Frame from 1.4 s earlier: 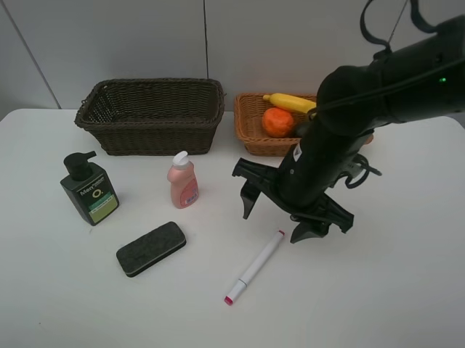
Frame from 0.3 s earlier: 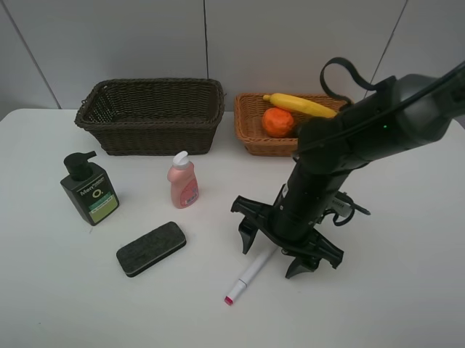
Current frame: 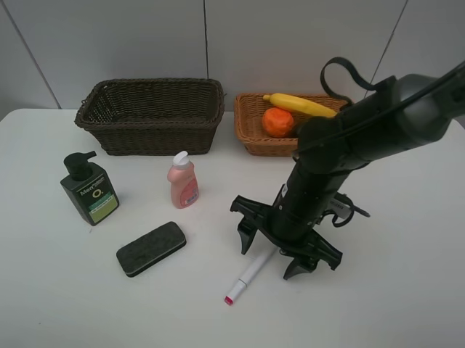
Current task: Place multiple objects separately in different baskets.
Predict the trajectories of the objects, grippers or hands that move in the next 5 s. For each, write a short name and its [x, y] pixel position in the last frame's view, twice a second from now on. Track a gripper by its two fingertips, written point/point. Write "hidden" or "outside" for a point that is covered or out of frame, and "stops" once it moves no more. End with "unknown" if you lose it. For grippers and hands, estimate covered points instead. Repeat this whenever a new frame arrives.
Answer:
white marker with pink cap: [254, 268] [254, 268] [254, 268] [255, 268] [256, 270] [256, 270] [268, 237] [283, 133] [241, 67] [195, 64] [175, 83]
right gripper: [243, 254]/[285, 279] [241, 257]/[283, 281] [240, 261]/[281, 282] [241, 265]/[276, 282] [249, 270]/[263, 277] [249, 270]/[262, 277] [260, 240]/[275, 244] [275, 141]/[291, 141] [237, 79]/[249, 76] [190, 77]/[202, 76] [170, 94]/[182, 96]

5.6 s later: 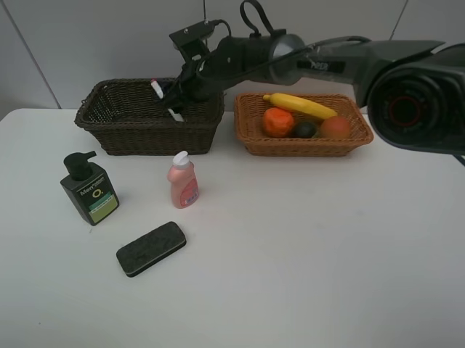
right gripper: [165, 106]/[175, 111] [163, 106]/[177, 116] [179, 66]/[199, 56] outside [363, 18]/[373, 37] outside outside outside outside outside outside

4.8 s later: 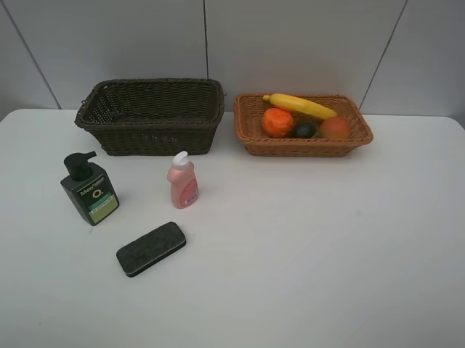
left gripper: outside outside outside outside outside [39, 120]/[18, 109] [68, 154]/[48, 138] [92, 184]/[72, 166] [94, 200]/[75, 180] [97, 206]/[78, 186] [95, 202]/[84, 188]

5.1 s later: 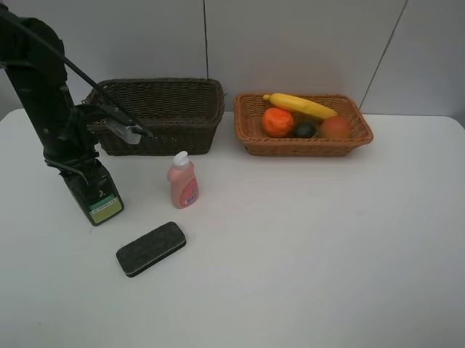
dark green pump bottle: [92, 190] [87, 132] [90, 73] [114, 76] [127, 103] [128, 103] [130, 108] stops
left gripper: [95, 201]/[85, 189] [90, 144]/[79, 132] [94, 86]/[82, 77] [121, 90]/[107, 85] [133, 118]/[119, 110] [136, 116]/[118, 108] [144, 113]/[112, 105] [139, 60]/[95, 51] [158, 68]/[116, 49] [185, 127]/[150, 103] [197, 182]/[166, 158]

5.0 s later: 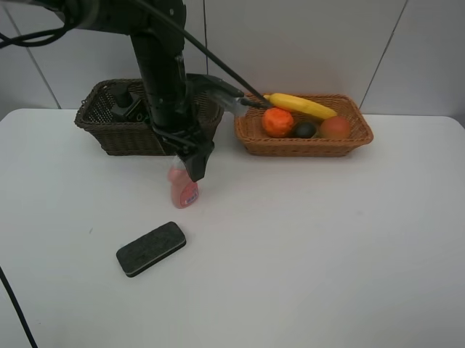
dark green pump bottle: [131, 109] [131, 109] [131, 109] [131, 109] [131, 109] [131, 109] [131, 109] [131, 109] [125, 114] [115, 122] [115, 122]
pink bottle with white cap: [183, 182] [183, 182] [184, 185] [184, 186] [196, 125] [181, 55] [179, 90] [182, 104] [186, 106] [193, 110] [193, 110]
left gripper: [197, 181]/[166, 156] [195, 201]/[167, 176] [185, 196]/[169, 182] [183, 195]/[169, 183] [197, 136]/[181, 122] [181, 66]/[164, 53] [180, 98]/[164, 87] [183, 112]/[167, 101] [186, 113]/[164, 99] [192, 113]/[158, 94] [217, 63]/[175, 43]

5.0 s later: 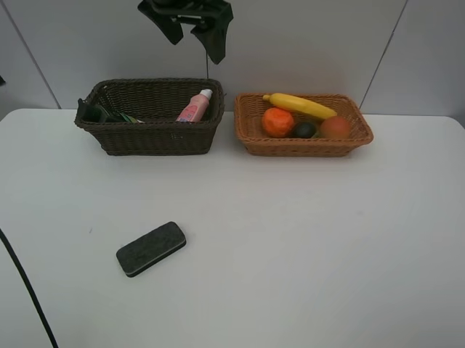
black board eraser: [151, 249] [151, 249] [151, 249] [151, 249] [151, 249] [151, 249] [151, 248] [150, 247] [149, 248] [161, 184] [145, 78]
left gripper: [217, 63]/[175, 43] [184, 133]/[144, 104] [171, 192]/[139, 163] [157, 252]/[135, 222] [156, 267]/[135, 236] [157, 271]/[136, 239] [156, 271]/[137, 242] [151, 266]/[138, 245] [149, 266]/[137, 246] [163, 202]/[148, 182] [150, 97]/[132, 77]

